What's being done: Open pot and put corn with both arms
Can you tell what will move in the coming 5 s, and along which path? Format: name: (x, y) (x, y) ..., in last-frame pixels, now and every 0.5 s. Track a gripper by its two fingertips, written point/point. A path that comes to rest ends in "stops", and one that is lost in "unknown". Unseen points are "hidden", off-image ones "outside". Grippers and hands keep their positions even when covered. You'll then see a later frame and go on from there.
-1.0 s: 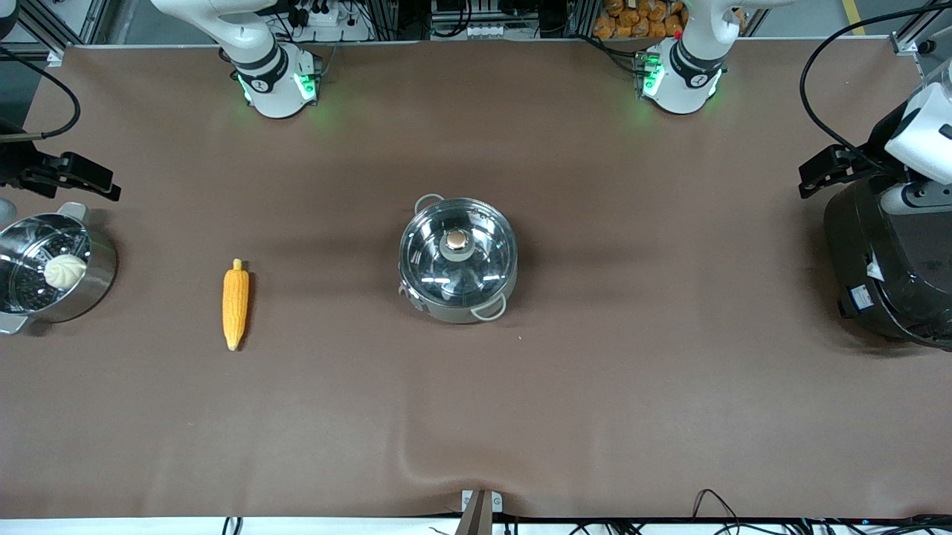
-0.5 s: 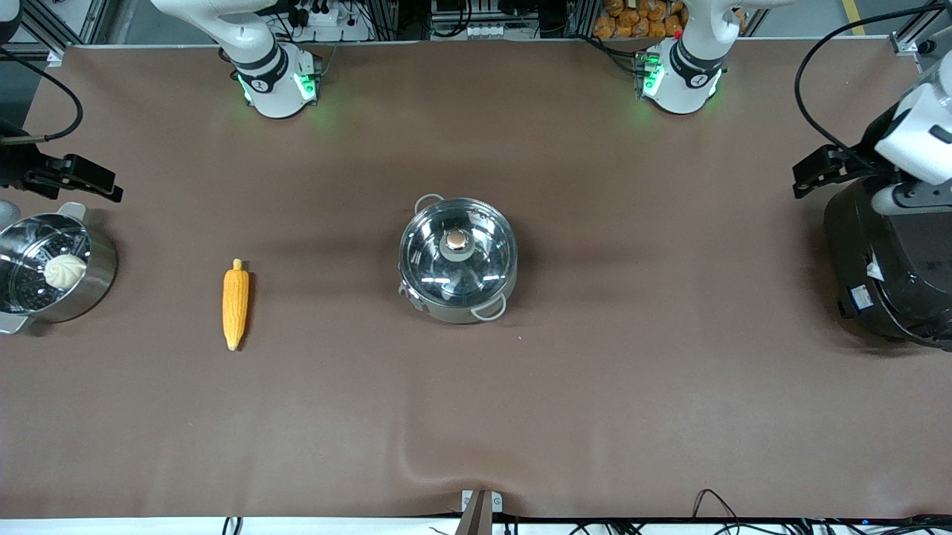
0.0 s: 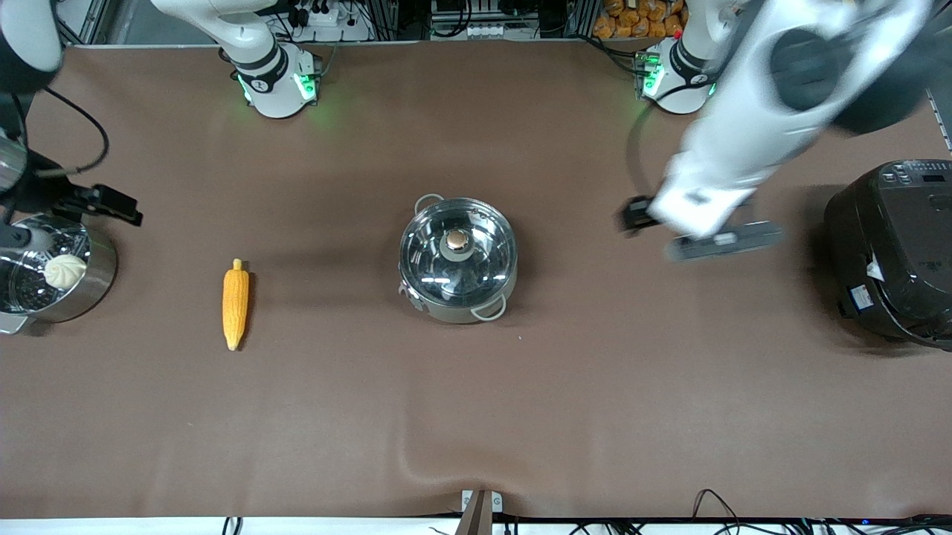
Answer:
yellow corn cob: (235, 305) (235, 305) (235, 305) (235, 305) (237, 305) (240, 305) (241, 305) (236, 306) (223, 301) (259, 285) (347, 246)
glass pot lid with knob: (458, 251) (458, 251) (458, 251) (458, 251) (458, 251) (458, 251) (458, 251) (458, 251) (467, 244) (570, 252) (684, 259)
robot's left gripper: (626, 234)/(680, 224) (481, 255)/(525, 238) (439, 251)/(479, 233) (441, 254)/(480, 237) (442, 253)/(477, 237) (443, 252)/(475, 238) (445, 250)/(469, 240) (445, 250)/(466, 240) (450, 236)/(472, 226) (550, 244)/(576, 232) (689, 259)/(716, 251)
robot's right gripper: (86, 220)/(140, 223) (148, 280)/(194, 282) (186, 301)/(228, 299) (209, 314)/(249, 309) (209, 317)/(245, 309) (220, 317)/(237, 313) (236, 316)/(250, 313) (229, 319)/(243, 316) (217, 315)/(231, 311) (250, 300)/(266, 300) (337, 261)/(355, 263)

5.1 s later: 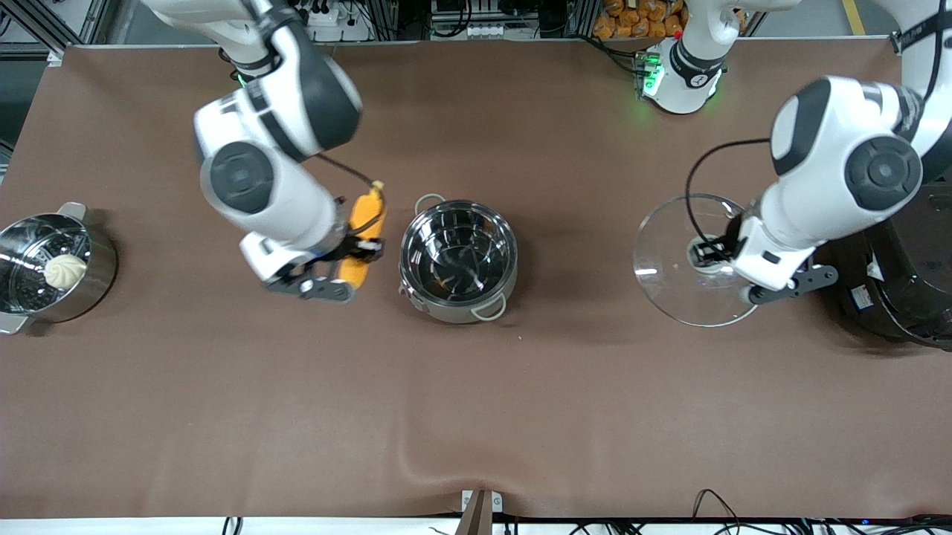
yellow corn cob: (361, 239) (419, 242) (444, 249) (458, 256) stops
glass pot lid with knob: (701, 260) (696, 271) (692, 276) (689, 280) stops
robot's left gripper: (698, 262)/(724, 254) (697, 273)/(717, 267) (689, 276)/(707, 269) (686, 280)/(705, 273) (697, 294)/(734, 281) (742, 265)/(788, 249) (766, 235)/(819, 225) (780, 205)/(839, 195) (781, 201)/(841, 192) (779, 191)/(840, 183) (781, 181)/(843, 176)
robot's right gripper: (351, 255)/(368, 257) (403, 254)/(419, 257) (444, 243)/(460, 246) (445, 262)/(459, 265) (439, 265)/(463, 271) (400, 256)/(444, 269) (274, 217)/(325, 233) (98, 196)/(161, 200) (24, 193)/(88, 199) (30, 204)/(91, 208) (41, 205)/(101, 208)

